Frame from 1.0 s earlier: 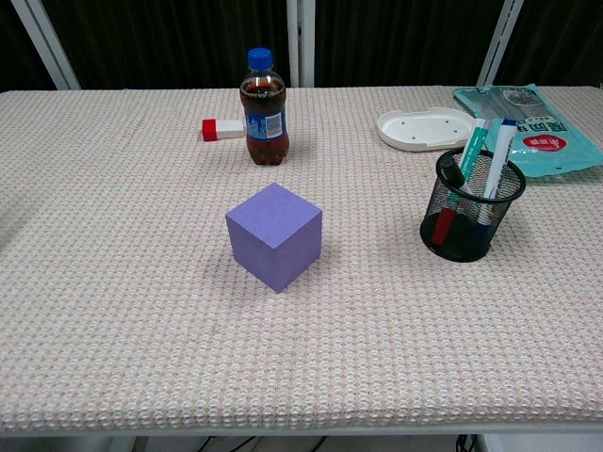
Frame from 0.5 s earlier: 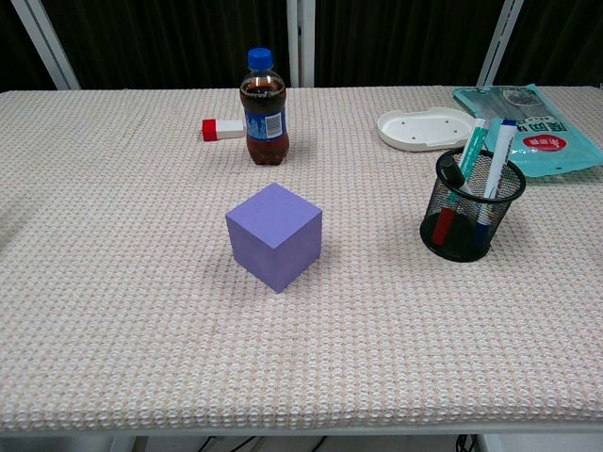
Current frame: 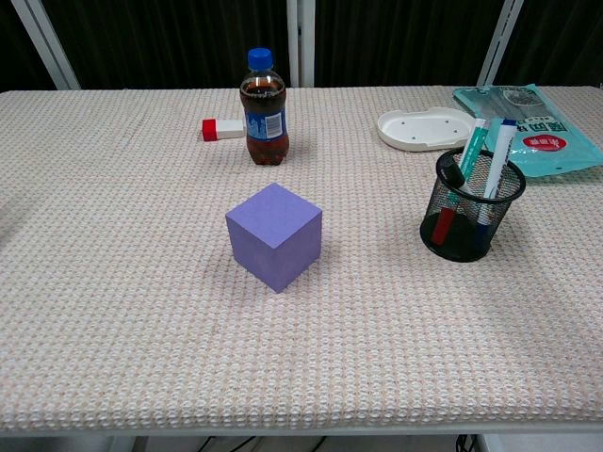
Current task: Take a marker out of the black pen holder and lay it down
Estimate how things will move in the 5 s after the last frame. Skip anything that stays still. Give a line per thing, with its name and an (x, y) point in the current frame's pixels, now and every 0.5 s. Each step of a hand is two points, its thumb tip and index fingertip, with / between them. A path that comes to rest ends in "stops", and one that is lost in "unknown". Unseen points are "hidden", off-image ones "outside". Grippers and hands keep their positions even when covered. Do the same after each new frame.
white marker with black cap: (468, 195) (468, 195) (468, 195) (468, 195) (467, 196) (465, 186) (473, 157) (512, 64) (561, 86) (572, 137) (570, 191)
green marker with red cap: (460, 182) (460, 182) (460, 182) (460, 182) (457, 179) (452, 174) (450, 174) (452, 175) (464, 181) stops
white marker with blue cap: (494, 183) (494, 183) (494, 183) (494, 183) (486, 182) (478, 183) (478, 186) (470, 186) (484, 187) stops
silver and black robot hand: outside (547, 171)/(500, 89) (479, 188)/(439, 126) (460, 186)/(437, 151) (455, 182)/(442, 159) (463, 168)/(452, 148) (494, 133)/(481, 108) (550, 32)/(539, 9) outside outside (587, 149)/(587, 136)

